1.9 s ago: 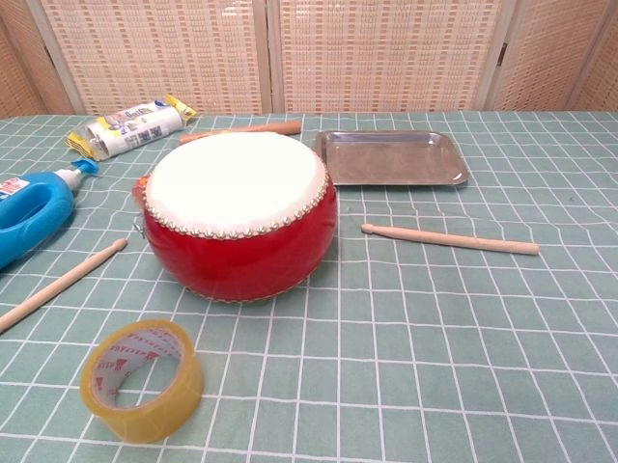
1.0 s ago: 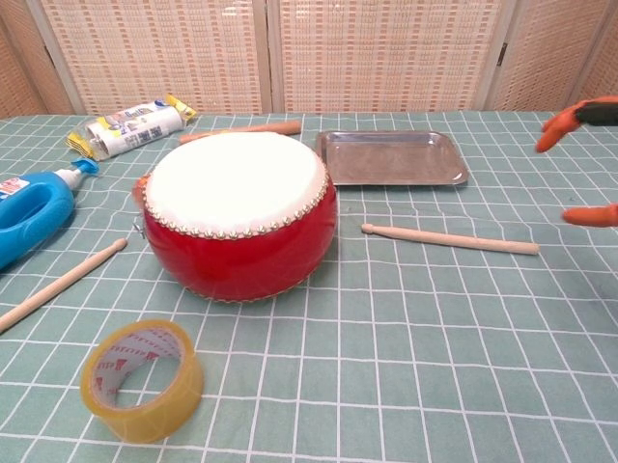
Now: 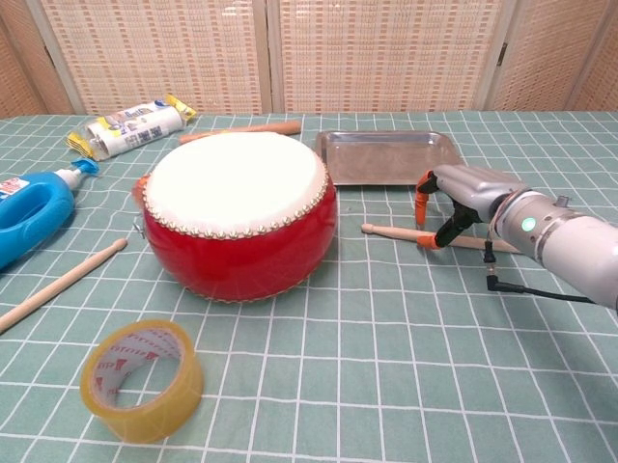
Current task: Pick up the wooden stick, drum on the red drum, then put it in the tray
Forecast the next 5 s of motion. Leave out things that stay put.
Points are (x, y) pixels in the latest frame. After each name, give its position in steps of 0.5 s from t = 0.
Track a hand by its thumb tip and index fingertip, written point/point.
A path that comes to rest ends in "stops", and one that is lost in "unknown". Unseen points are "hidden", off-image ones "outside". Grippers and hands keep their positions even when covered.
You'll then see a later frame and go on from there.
wooden drumstick: (450, 239) (444, 242) (439, 197) (452, 157) (452, 151) (459, 173) (456, 181) (436, 175) (415, 176) (413, 181) (417, 150)
five-fingered robot hand: (419, 240)/(420, 223) (410, 247)/(411, 232) (416, 183)/(421, 169) (450, 139)/(432, 134) (448, 141)/(428, 136) (428, 164)/(413, 154) (401, 184)/(386, 174) (373, 198)/(368, 189) (361, 204)/(373, 197) (361, 199)/(395, 198) (374, 172)/(406, 174)

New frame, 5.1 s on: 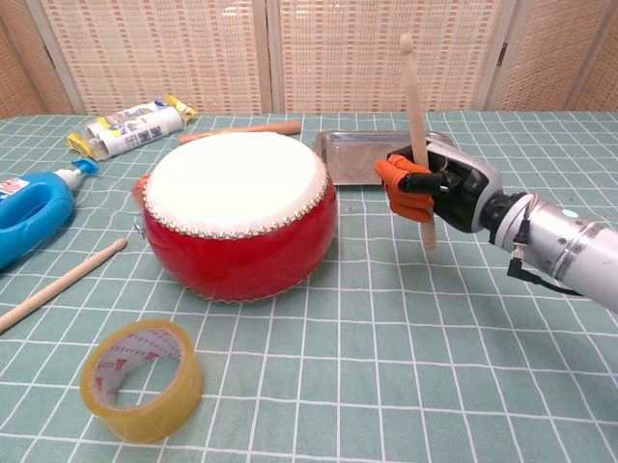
wooden drumstick: (418, 143) (394, 79) (359, 55) (355, 91) (352, 107) (339, 88) (341, 101) (337, 87) (345, 87) (342, 83) (348, 108)
five-fingered robot hand: (377, 166)/(408, 168) (379, 111)/(398, 105) (352, 76)/(367, 71) (351, 107)/(366, 105) (350, 123)/(364, 120) (337, 104)/(351, 99) (339, 114)/(354, 110) (332, 103)/(347, 98) (339, 103)/(353, 98) (335, 99)/(351, 95) (343, 122)/(359, 118)

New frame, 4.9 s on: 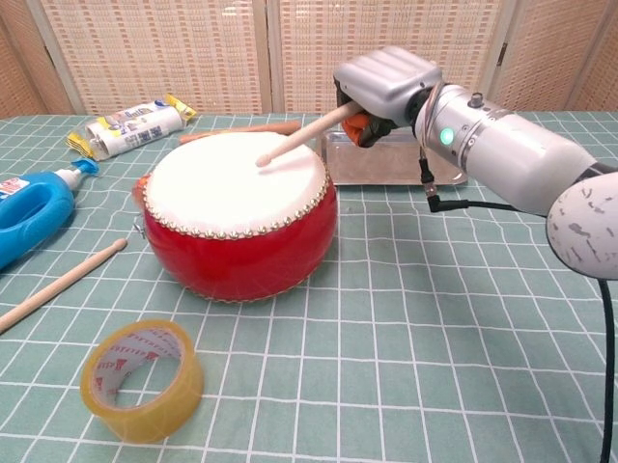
wooden drumstick: (349, 110) (347, 100) (343, 66) (370, 63) (411, 79) (417, 112) (404, 143) (379, 144) (365, 142) (362, 142) (359, 143)
five-fingered robot hand: (344, 123)/(359, 120) (342, 114)/(358, 110) (331, 82)/(349, 80) (358, 80)/(374, 76) (402, 96)/(416, 90) (415, 130)/(426, 124) (401, 156)/(404, 139) (395, 157)/(392, 113) outside outside outside

